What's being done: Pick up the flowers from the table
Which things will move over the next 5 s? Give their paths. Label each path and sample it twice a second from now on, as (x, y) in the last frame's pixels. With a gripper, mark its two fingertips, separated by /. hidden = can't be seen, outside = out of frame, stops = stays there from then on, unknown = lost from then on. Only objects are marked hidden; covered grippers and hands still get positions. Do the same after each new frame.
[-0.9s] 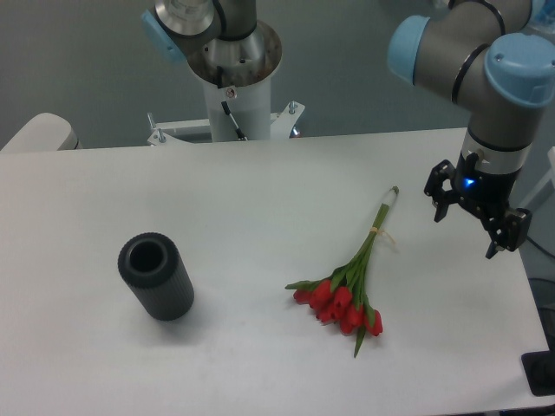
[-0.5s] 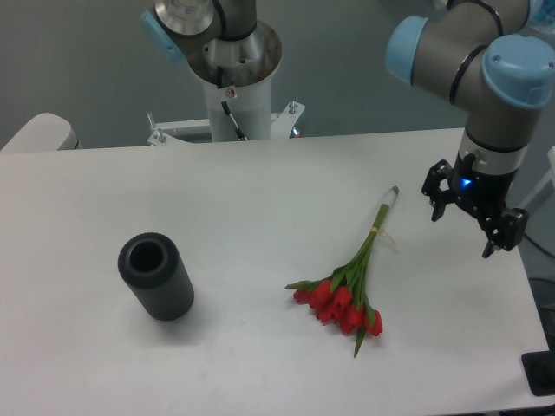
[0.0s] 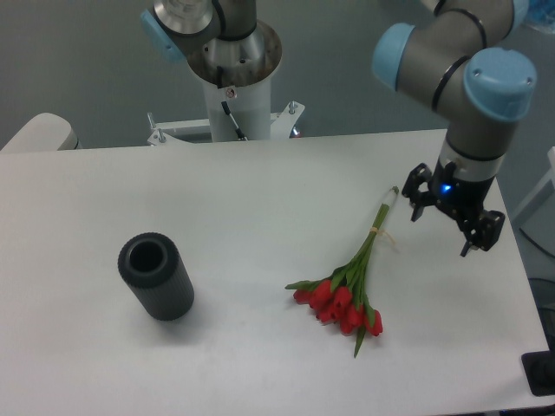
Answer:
gripper: (465, 248)/(420, 216) (417, 259)/(370, 235) (399, 261)/(356, 239) (388, 264)/(346, 244) (373, 266)/(332, 248) (370, 277)/(330, 259) (368, 278)/(328, 260) (365, 279)/(325, 261) (355, 279)/(335, 269) (357, 280)/(341, 273) (363, 293)/(347, 286)

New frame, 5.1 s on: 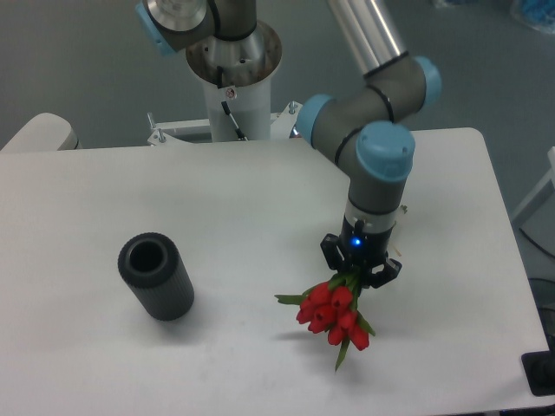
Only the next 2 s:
bouquet of red tulips: (343, 294) (344, 283) (349, 273) (356, 261) (349, 257)
gripper: (361, 295)/(345, 288) (363, 284)/(347, 277) (357, 289)/(339, 282) (359, 279)/(340, 270) (351, 277)/(332, 267)

